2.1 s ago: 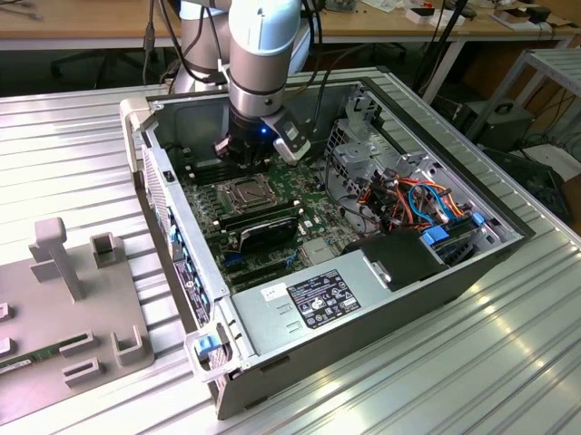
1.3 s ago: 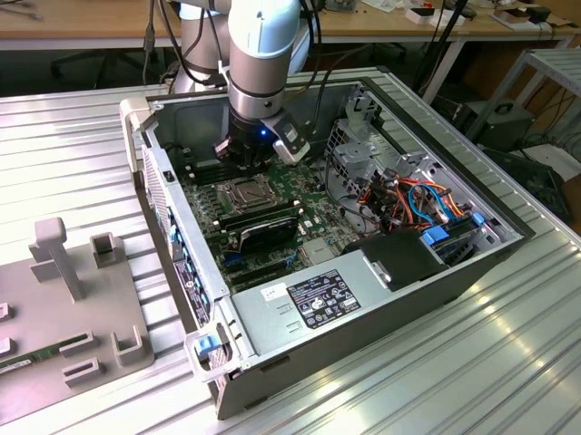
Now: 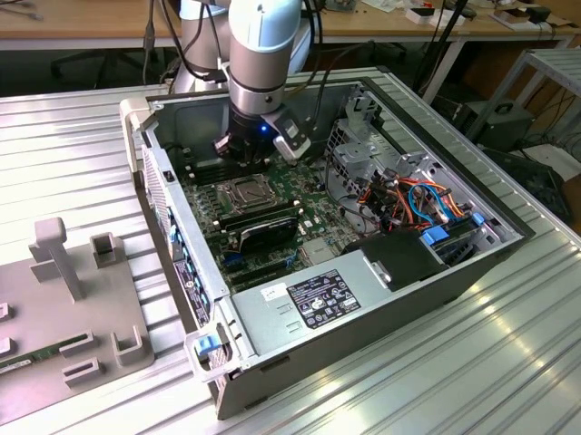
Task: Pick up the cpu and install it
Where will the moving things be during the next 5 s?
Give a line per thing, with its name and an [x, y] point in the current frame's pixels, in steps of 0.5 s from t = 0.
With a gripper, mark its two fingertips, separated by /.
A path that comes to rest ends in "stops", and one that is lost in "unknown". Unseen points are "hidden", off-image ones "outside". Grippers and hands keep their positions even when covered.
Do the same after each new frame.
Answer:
gripper: [249, 169]/[248, 169] [249, 164]/[249, 164] [250, 163]/[249, 163] [246, 164]/[245, 164] [246, 165]/[245, 165] [248, 170]/[248, 170] [250, 175]/[250, 175] [253, 182]/[252, 182] stops

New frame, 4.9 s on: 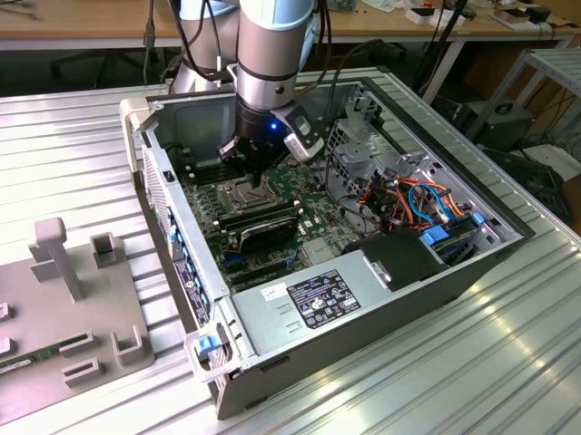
gripper: [255, 182]/[254, 183] [255, 182]/[254, 182] [255, 182]/[254, 182] [255, 182]/[254, 182] [255, 180]/[255, 180] [256, 176]/[255, 176] [256, 173]/[256, 173] [257, 169]/[257, 169] stops

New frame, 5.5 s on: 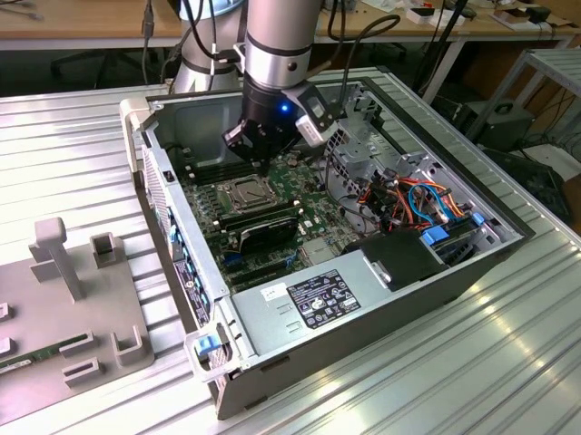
gripper: [262, 173]/[261, 173] [264, 177]/[263, 177] [264, 180]/[264, 180] [260, 181]/[260, 181] [259, 182]/[258, 182] [259, 182]/[258, 182] [258, 183]/[258, 183] [256, 185]/[256, 185] stops

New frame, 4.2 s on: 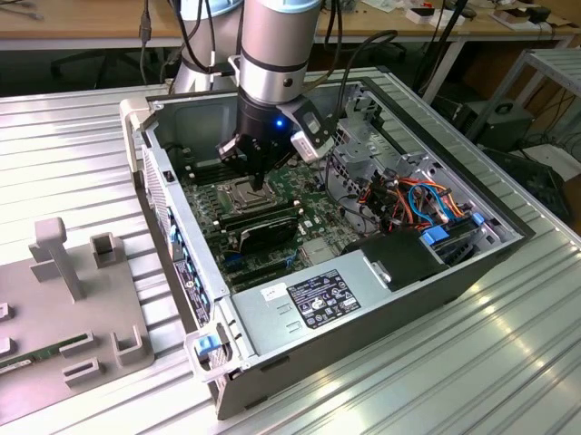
gripper: [256, 185]/[256, 186] [254, 188]/[253, 188] [254, 188]/[253, 188] [250, 192]/[250, 192] [247, 197]/[246, 197] [244, 201]/[243, 201] [242, 205]/[241, 205] stops

